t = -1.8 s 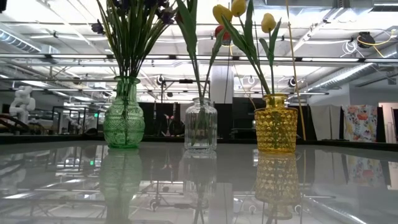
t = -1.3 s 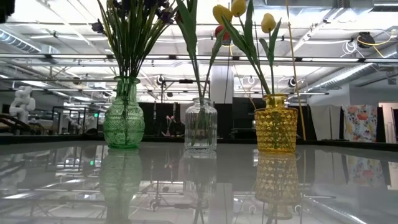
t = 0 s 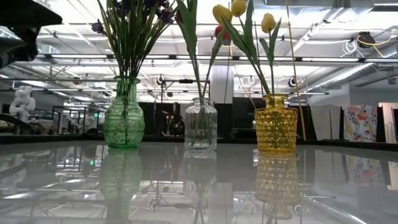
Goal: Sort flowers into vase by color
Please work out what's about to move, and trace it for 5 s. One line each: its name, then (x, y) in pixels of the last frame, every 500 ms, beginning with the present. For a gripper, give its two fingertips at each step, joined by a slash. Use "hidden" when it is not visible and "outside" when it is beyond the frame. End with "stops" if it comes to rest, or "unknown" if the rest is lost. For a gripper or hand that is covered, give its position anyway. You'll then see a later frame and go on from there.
robot's left gripper: (60, 19)/(60, 19) (80, 8)/(80, 8) (102, 26)/(102, 26) (99, 44)/(99, 44) (99, 38)/(99, 38) (104, 50)/(104, 50) (105, 54)/(105, 54) (103, 54)/(103, 54) (106, 60)/(106, 60) (102, 61)/(102, 61) (100, 58)/(100, 58)
robot's right gripper: outside outside (315, 4)/(315, 4) (315, 20)/(315, 20) (325, 35)/(325, 35) (337, 50)/(337, 50) (338, 46)/(338, 46) (323, 52)/(323, 52) (317, 56)/(317, 56) stops

